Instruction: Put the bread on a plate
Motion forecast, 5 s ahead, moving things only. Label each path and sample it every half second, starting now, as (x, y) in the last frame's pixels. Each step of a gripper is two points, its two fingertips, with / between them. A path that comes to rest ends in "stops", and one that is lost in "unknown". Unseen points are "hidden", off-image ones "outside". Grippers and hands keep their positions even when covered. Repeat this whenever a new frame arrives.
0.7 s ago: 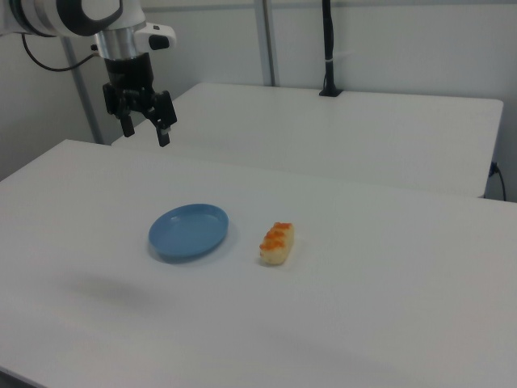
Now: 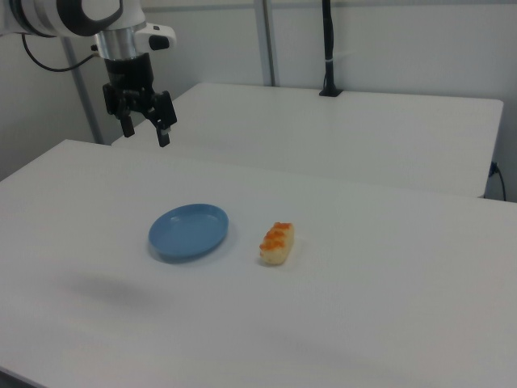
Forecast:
bread roll: (277, 243) (277, 243) (277, 243) (277, 243) (277, 243) (277, 243) (277, 243) (257, 232) (238, 220) (218, 209) (190, 220)
gripper: (165, 145)/(134, 137) (165, 146)/(134, 138) (179, 149)/(145, 143) (218, 169)/(186, 161) (248, 193)/(216, 186) (270, 223)/(239, 216) (294, 233)/(260, 228) (294, 246)/(265, 241) (285, 241)/(268, 237) (234, 212)/(217, 209) (200, 222)/(186, 218)

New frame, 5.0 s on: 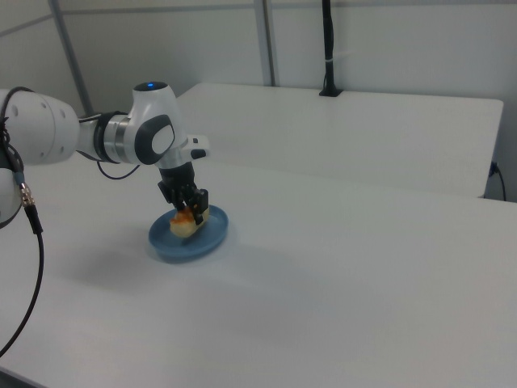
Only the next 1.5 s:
gripper: (200, 223)/(186, 218) (202, 224)/(187, 218) (200, 214)/(175, 206) (179, 167)/(152, 161)

